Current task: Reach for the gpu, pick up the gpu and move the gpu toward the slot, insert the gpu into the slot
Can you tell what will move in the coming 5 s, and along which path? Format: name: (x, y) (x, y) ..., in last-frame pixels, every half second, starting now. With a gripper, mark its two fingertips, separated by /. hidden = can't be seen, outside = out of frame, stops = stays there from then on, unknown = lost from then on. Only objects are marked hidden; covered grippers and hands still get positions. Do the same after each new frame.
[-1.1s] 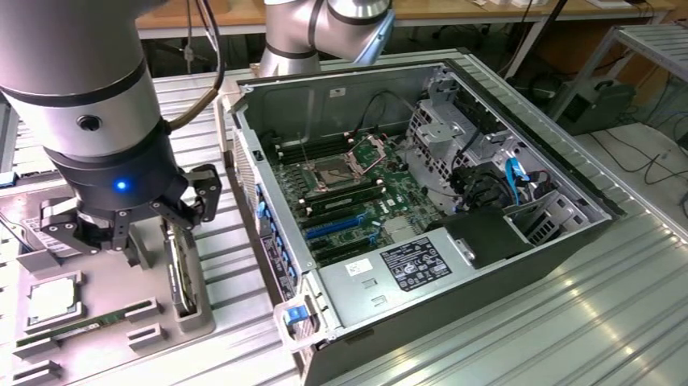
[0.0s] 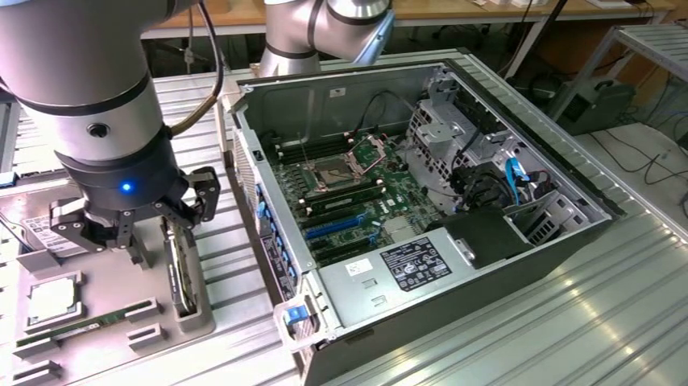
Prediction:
gripper: (189, 241)/(141, 255) (190, 241)/(142, 256) (190, 240)/(144, 254) (190, 241)/(145, 255) (191, 243)/(146, 257) (192, 246)/(147, 259) (193, 250)/(150, 263) (194, 253)/(151, 266) (195, 256)/(152, 268) stops

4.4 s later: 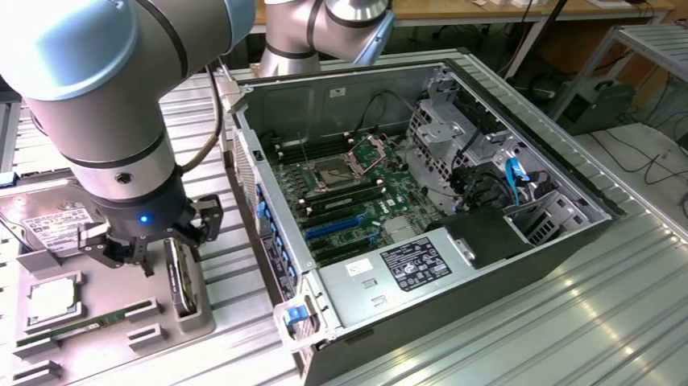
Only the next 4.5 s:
gripper: (196, 257)/(153, 270) (196, 259)/(154, 272) (197, 260)/(155, 273) (195, 261)/(156, 273) (186, 264)/(167, 270) stops

